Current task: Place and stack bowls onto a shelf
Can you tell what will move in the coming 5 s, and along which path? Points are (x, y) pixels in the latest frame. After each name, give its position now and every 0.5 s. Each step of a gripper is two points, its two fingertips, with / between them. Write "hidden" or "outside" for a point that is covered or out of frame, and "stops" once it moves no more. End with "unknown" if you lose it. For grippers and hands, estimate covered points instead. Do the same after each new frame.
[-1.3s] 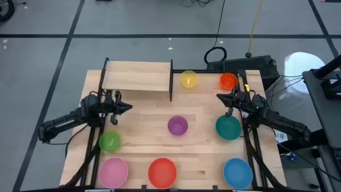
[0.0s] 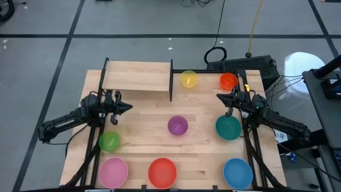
robot's right gripper: (216, 96)/(216, 96) (216, 95)/(216, 95) (217, 94)/(217, 94) (220, 91)/(220, 91) (232, 88)/(232, 88) (231, 98)/(232, 95) (234, 116)/(235, 113) (232, 114)/(233, 111) (229, 115)/(230, 112) (226, 118)/(227, 115) (226, 118)/(227, 115)

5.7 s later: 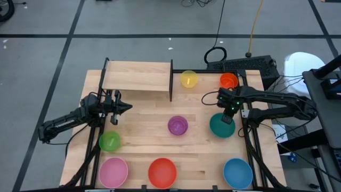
teal bowl: (222, 125) (216, 114) (202, 96) (187, 79) (167, 69) (159, 73) (160, 72) (160, 72) (159, 72) (159, 73) (156, 71)
robot's left gripper: (133, 107)/(133, 108) (131, 105)/(131, 106) (131, 105)/(131, 106) (127, 100)/(126, 101) (113, 94)/(113, 95) stops
robot's right gripper: (226, 116)/(226, 116) (219, 103)/(219, 103) (207, 82)/(207, 82) (193, 64)/(193, 64) (171, 57)/(171, 57) (163, 60)/(163, 60) (164, 60)/(164, 60) (164, 61)/(164, 61) stops

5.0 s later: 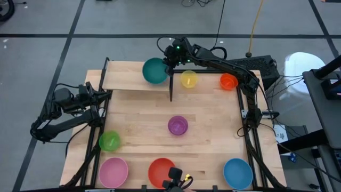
robot's right gripper: (162, 62)/(163, 60) (160, 58)/(161, 56) (170, 61)/(170, 59) (180, 67)/(180, 67) (178, 79)/(178, 79) (170, 78)/(170, 78) (169, 75)/(169, 75) (169, 75)/(169, 75) (172, 75)/(172, 75) (184, 75)/(184, 75) (199, 69)/(199, 69)

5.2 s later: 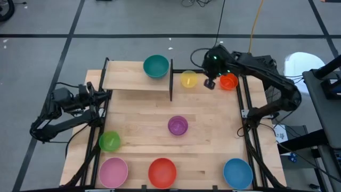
blue bowl: (238, 173) (238, 173) (238, 173) (238, 173) (238, 173) (238, 173) (236, 172) (227, 169) (219, 154) (212, 132) (200, 110)
robot's left gripper: (112, 94)/(112, 95) (121, 96)/(121, 97) (122, 100)/(122, 101) (122, 100)/(122, 101) (122, 100)/(122, 100) (122, 99)/(122, 100) (122, 98)/(122, 99) stops
robot's right gripper: (204, 74)/(204, 74) (223, 102)/(223, 102) (223, 119)/(225, 117) (234, 137)/(234, 134) (231, 154)/(230, 151) (234, 162)/(233, 158) (229, 162)/(229, 159) (225, 159)/(225, 159) (221, 142)/(221, 142) (216, 118)/(216, 118) (200, 99)/(200, 99)

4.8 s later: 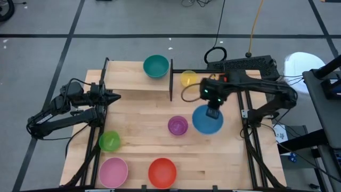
blue bowl: (207, 119) (190, 96) (177, 78) (161, 60) (157, 56) (159, 54) (158, 58) (159, 61) (158, 62) (156, 64) (155, 66)
robot's right gripper: (209, 107)/(209, 107) (190, 83)/(190, 83) (179, 64)/(179, 64) (164, 46)/(164, 46) (160, 43)/(160, 43) (162, 43)/(162, 43) (161, 47)/(161, 47) (162, 49)/(162, 49) (162, 54)/(162, 54) (162, 54)/(162, 54) (159, 55)/(160, 53)

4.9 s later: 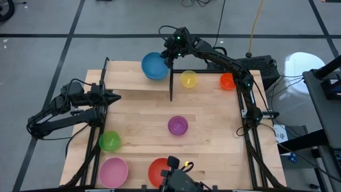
robot's left gripper: (122, 97)/(122, 98) (122, 97)/(122, 98) (122, 97)/(122, 98) (122, 101)/(122, 101) (122, 104)/(121, 106) (118, 110)/(116, 112) (126, 115)/(124, 117) (118, 132)/(117, 134) (119, 147)/(118, 150) (122, 157)/(121, 160) (123, 158)/(122, 161)
robot's right gripper: (160, 56)/(161, 54) (157, 53)/(159, 50) (158, 48)/(159, 44) (164, 51)/(165, 46) (179, 56)/(179, 50) (193, 53)/(194, 47) (202, 53)/(202, 47) (203, 54)/(204, 48) (208, 56)/(209, 50) (216, 56)/(217, 50) (216, 56)/(217, 50)

